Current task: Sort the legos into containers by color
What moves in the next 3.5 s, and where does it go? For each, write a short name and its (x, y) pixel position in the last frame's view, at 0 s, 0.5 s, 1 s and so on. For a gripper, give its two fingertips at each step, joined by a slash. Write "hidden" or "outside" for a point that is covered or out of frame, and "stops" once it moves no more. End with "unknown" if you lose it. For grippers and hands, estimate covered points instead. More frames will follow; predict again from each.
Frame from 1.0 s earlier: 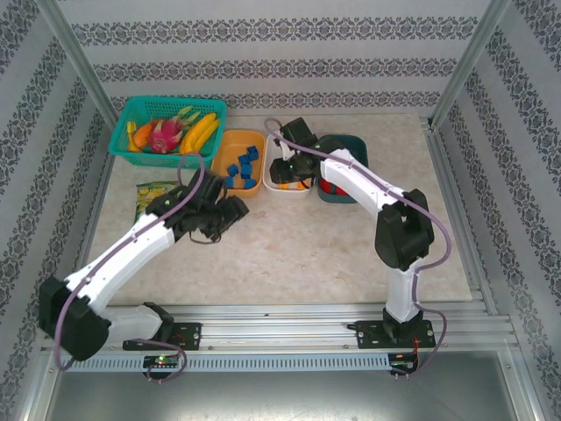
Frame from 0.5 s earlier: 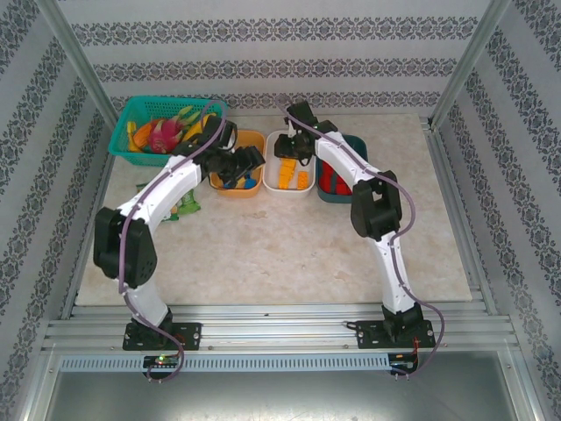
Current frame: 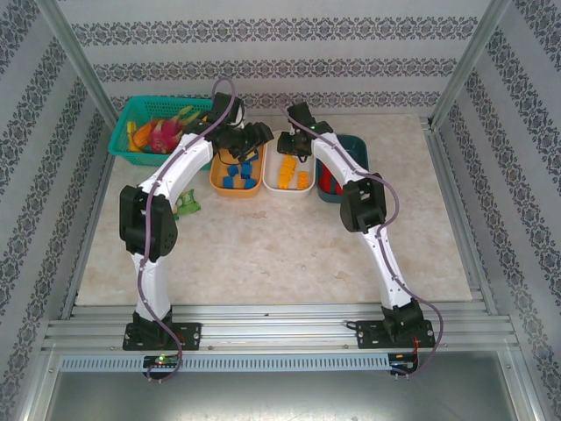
robot's left gripper: (256, 151)/(270, 140) (256, 151)/(270, 140) (240, 155)/(256, 144) (214, 208)/(232, 198) (178, 219)/(208, 203) (145, 223)/(178, 218) (165, 202)/(194, 202) (161, 203)/(191, 200)
robot's right gripper: (283, 148)/(292, 149) (280, 150)/(296, 153) (291, 128)/(309, 131) (338, 202)/(362, 204) (355, 201)/(390, 206) (377, 220)/(410, 225) (371, 201)/(402, 205) (366, 199)/(396, 201)

